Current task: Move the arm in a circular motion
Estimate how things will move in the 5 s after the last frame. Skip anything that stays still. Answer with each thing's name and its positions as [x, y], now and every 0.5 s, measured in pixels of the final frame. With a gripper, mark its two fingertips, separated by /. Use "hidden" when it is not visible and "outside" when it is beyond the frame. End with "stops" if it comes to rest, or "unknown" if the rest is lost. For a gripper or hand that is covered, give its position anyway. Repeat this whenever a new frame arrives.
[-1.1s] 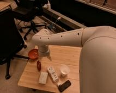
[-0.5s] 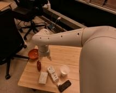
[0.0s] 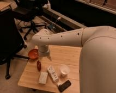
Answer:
robot's right gripper: [41, 61]/[52, 60] [41, 61]/[52, 60] [41, 61]/[52, 60] [41, 61]/[52, 60] [44, 58]/[50, 58] [45, 52]/[46, 52] [54, 41]/[55, 41] [74, 46]/[75, 46] [73, 55]/[74, 55] [58, 62]/[59, 62] [44, 56]/[45, 56]

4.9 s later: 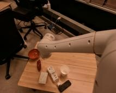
robot's right gripper: [45, 59]/[46, 58] [46, 45]/[47, 45] [61, 39]/[62, 39] [78, 47]/[79, 47] [75, 61]/[76, 61] [54, 66]/[55, 66] [40, 53]/[41, 53] [49, 38]/[50, 37] [70, 40]/[71, 40] [82, 49]/[83, 49] [74, 60]/[75, 60]

